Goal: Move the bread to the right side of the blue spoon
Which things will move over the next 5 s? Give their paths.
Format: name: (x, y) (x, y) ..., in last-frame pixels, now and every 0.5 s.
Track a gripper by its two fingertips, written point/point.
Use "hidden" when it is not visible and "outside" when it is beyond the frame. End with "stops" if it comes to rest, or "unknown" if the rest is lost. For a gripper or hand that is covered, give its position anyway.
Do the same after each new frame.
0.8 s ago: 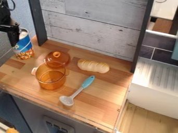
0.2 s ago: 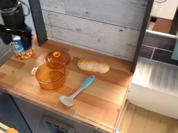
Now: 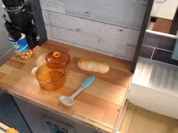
toy bread loaf: (93, 66) (93, 66) (93, 66) (93, 66) (95, 65) (94, 59) (89, 50) (85, 45) (92, 60) (103, 76) (106, 90)
black robot gripper: (32, 49)/(16, 41) (54, 51)/(51, 41) (70, 59)/(77, 48) (81, 68)/(91, 56) (88, 71)/(97, 61) (89, 65)/(94, 56) (88, 58)/(87, 49) (86, 54)/(79, 45) (98, 68)/(84, 63) (112, 83)/(94, 81) (114, 96)/(97, 94)

